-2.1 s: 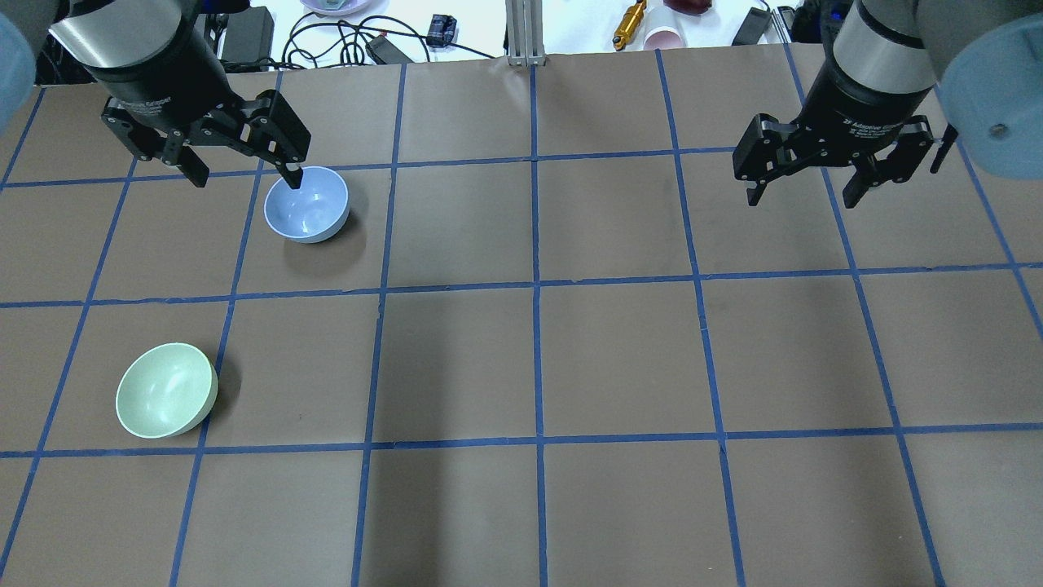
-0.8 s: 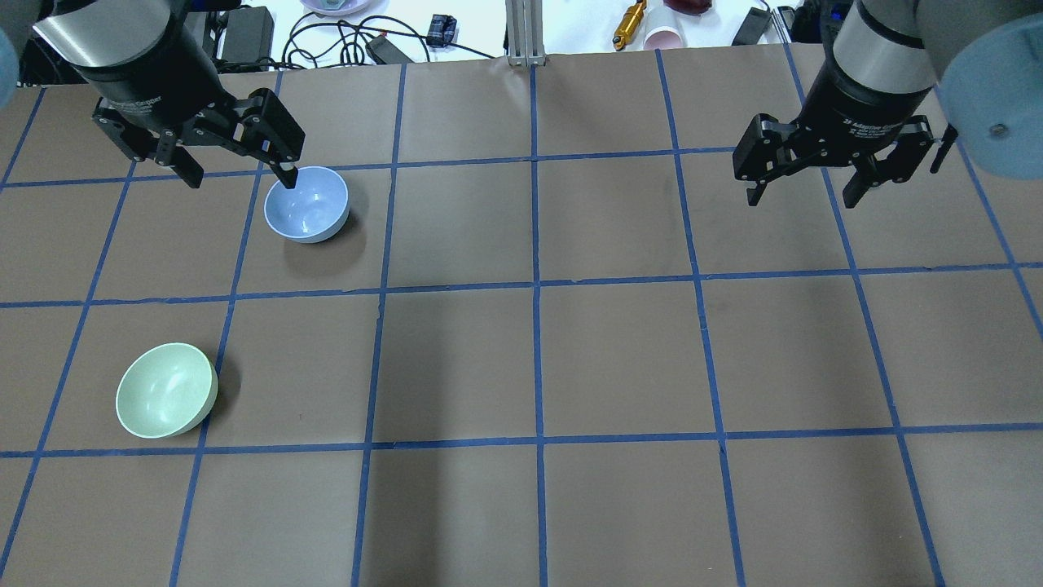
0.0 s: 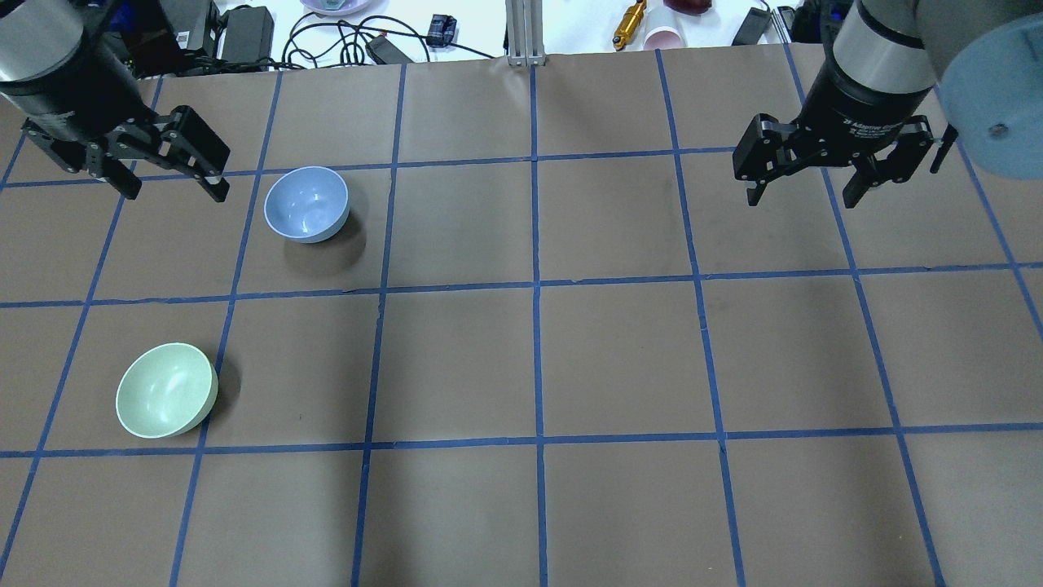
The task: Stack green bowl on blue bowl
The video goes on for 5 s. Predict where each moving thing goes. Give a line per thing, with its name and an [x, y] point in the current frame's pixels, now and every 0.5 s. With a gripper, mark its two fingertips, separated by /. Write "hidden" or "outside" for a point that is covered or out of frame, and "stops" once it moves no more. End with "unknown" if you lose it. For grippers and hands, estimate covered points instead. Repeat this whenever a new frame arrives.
robot's left gripper: [119, 209]/[196, 211] [72, 276]/[138, 276] [85, 347]/[140, 347] [106, 376]/[160, 378] [114, 391]/[165, 391] [123, 398]/[172, 397] [126, 398]/[174, 397] [138, 400]/[172, 399] [151, 400]/[163, 400] [149, 401]/[160, 400] [138, 395]/[147, 395]

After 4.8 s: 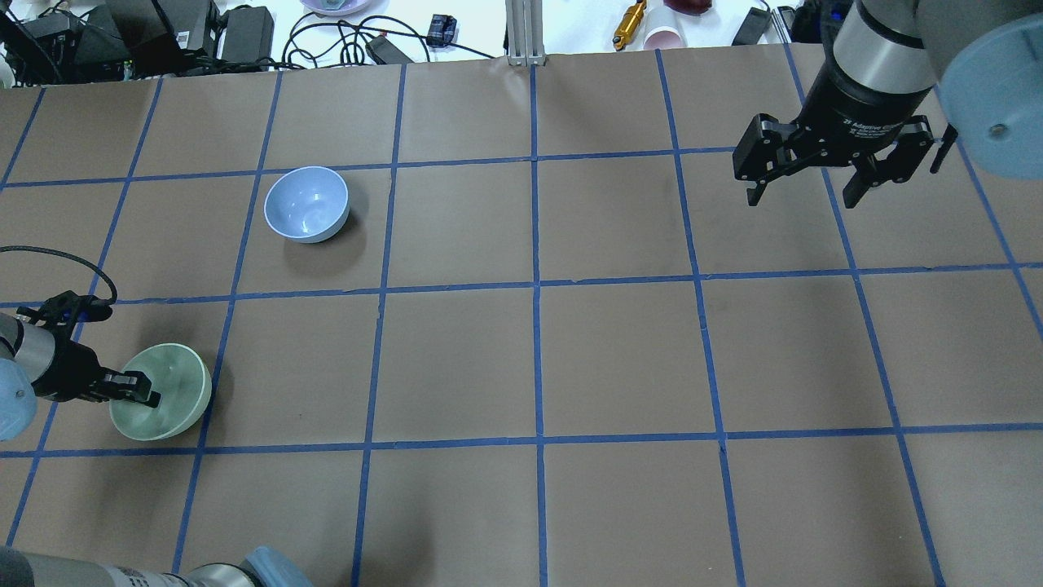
green bowl: [160, 391] [148, 368] [128, 316] [166, 230] [230, 164] [265, 151] [278, 165] [287, 172] [290, 174] [292, 176] [297, 184]
robot's left gripper: [141, 400]/[152, 399] [131, 378]/[136, 377] [110, 332]/[114, 331] [142, 247]/[146, 245] [218, 181]/[222, 179] [253, 170]/[256, 168] [262, 185]/[265, 183] [267, 192]/[271, 189] stops

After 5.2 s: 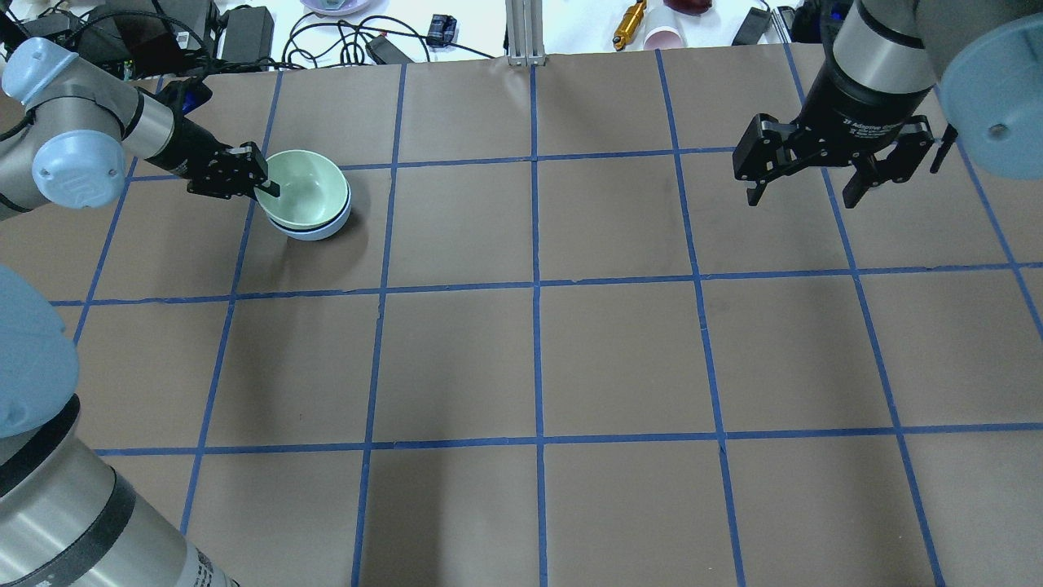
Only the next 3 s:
robot's left gripper: [269, 196]/[277, 192] [238, 191]/[278, 171] [199, 168]/[253, 153] [206, 148]/[278, 137] [205, 163]/[292, 158] [205, 187]/[293, 183] [204, 184]/[293, 180]

